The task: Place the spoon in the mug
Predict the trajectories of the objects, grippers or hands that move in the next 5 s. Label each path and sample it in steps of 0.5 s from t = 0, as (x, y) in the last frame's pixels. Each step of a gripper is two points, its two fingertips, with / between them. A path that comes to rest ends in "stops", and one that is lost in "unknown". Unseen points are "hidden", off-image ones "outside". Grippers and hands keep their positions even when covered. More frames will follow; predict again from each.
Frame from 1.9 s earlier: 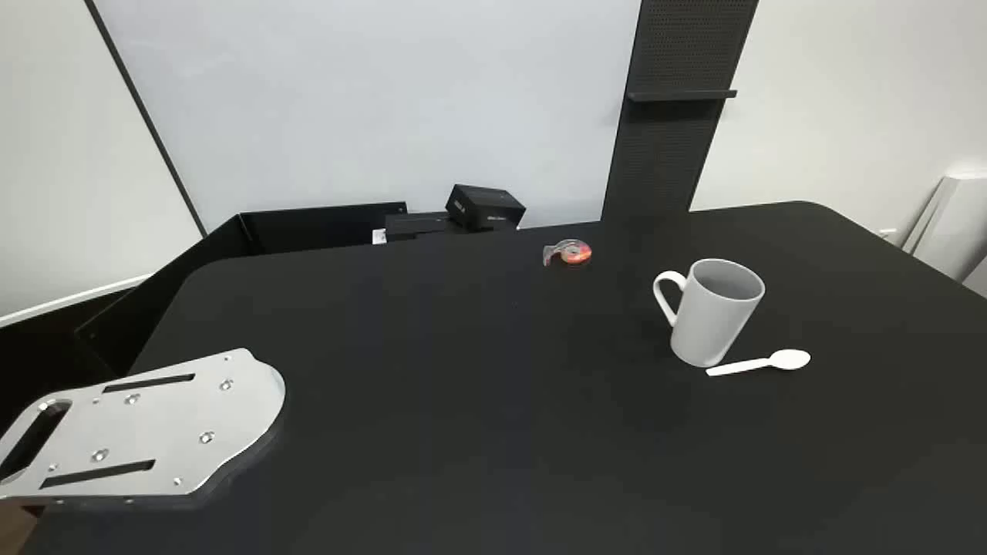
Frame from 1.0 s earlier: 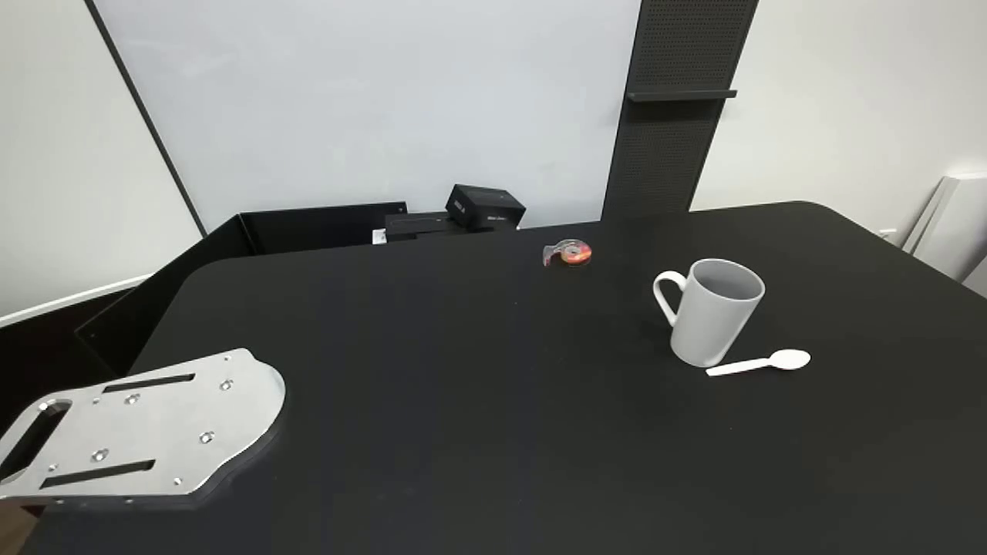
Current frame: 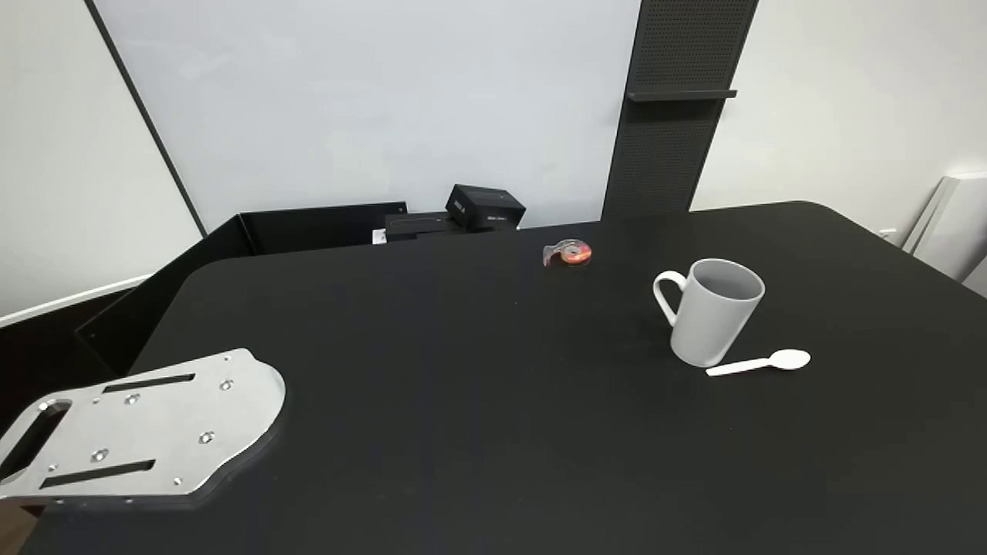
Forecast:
gripper: outside outside outside/(964, 96) (969, 169)/(861, 143) (886, 194)/(811, 157) (864, 225)/(799, 186) (856, 252)/(788, 212) (855, 253)/(787, 213) (857, 255)/(788, 215) (842, 275)/(779, 234) (831, 307)/(770, 266)

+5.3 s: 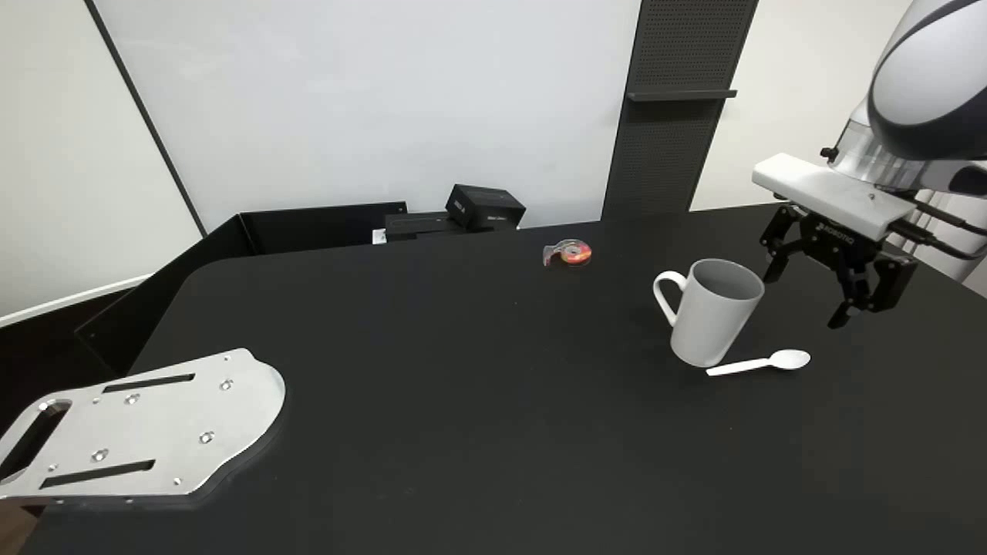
white plastic spoon: (765, 362) (765, 362) (765, 362) (765, 362) (765, 362) (765, 362) (746, 355) (767, 325) (779, 270) (780, 236) (780, 202)
gripper: (832, 324)/(772, 283) (829, 347)/(769, 306) (817, 357)/(760, 315) (797, 367)/(746, 322) (789, 378)/(739, 332) (781, 375)/(746, 342) (766, 359)/(753, 347) (787, 327)/(775, 317) (798, 271)/(786, 261) (811, 210)/(797, 201) (809, 183)/(794, 175)

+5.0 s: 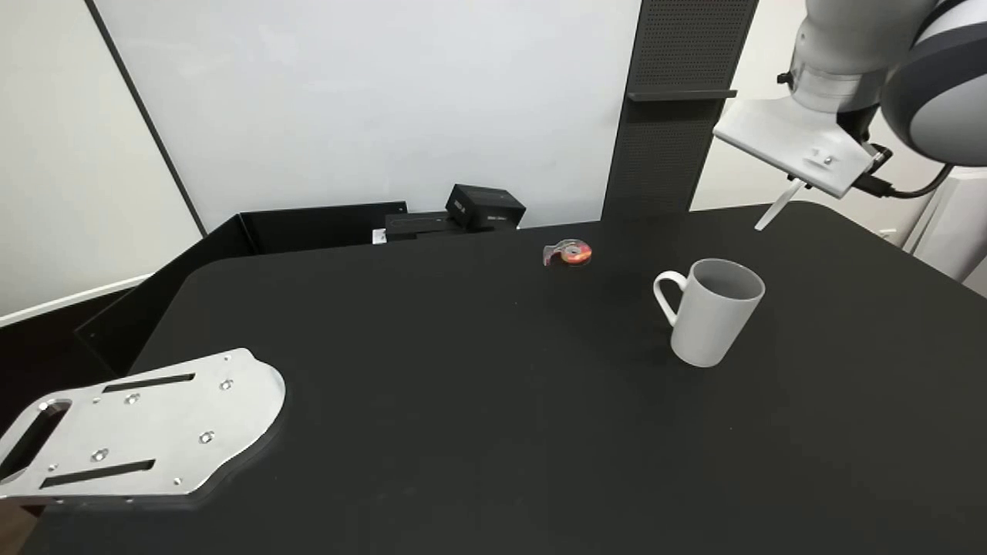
white plastic spoon: (780, 202) (774, 208) (768, 222) (765, 245) (760, 264) (745, 287) (729, 304) (718, 315) stops
gripper: (809, 183)/(794, 175) (803, 179)/(786, 172) (791, 192)/(772, 185) (792, 215)/(773, 209) (785, 229)/(766, 222) (774, 245)/(755, 238) (779, 266)/(751, 256) (796, 269)/(729, 246) (806, 249)/(722, 241) (811, 271)/(727, 278) (828, 298)/(753, 318)

